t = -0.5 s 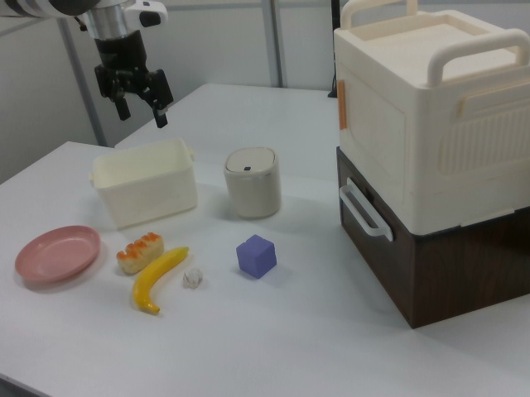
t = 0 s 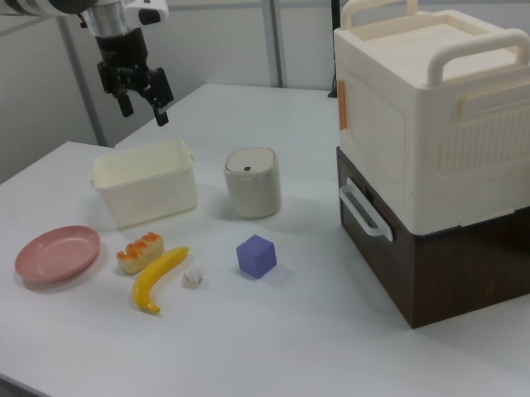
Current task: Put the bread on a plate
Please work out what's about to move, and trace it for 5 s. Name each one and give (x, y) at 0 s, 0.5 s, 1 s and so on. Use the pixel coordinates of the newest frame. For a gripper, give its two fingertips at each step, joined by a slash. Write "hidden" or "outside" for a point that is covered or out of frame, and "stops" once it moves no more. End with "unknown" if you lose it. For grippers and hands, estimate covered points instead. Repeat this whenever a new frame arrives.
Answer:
bread with orange topping: (140, 253) (140, 253) (140, 253) (140, 253) (140, 253) (140, 253) (139, 252) (138, 251) (114, 243) (73, 229) (52, 236)
gripper: (163, 124)/(132, 116) (162, 126)/(131, 118) (150, 147)/(119, 140) (123, 205)/(95, 195) (128, 226)/(103, 215) (140, 241)/(117, 228) (151, 245)/(129, 232) (150, 257)/(132, 246) (126, 243)/(120, 241) (76, 226)/(72, 226) (57, 233)/(54, 233)

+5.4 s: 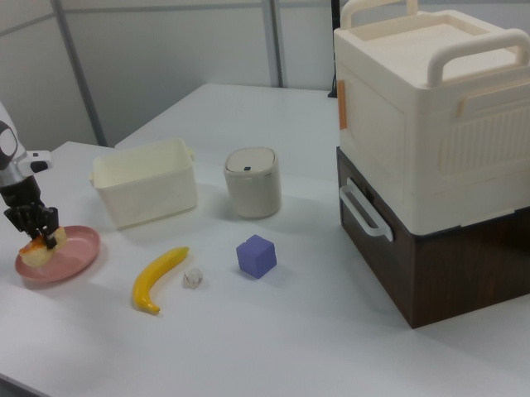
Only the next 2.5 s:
bread with orange topping: (42, 246) (56, 249) (69, 251) (74, 252) stops
gripper: (52, 246)/(42, 246) (71, 227)/(44, 225) (122, 189)/(95, 184) (186, 136)/(157, 128) (199, 126)/(168, 117) (186, 133)/(154, 125)

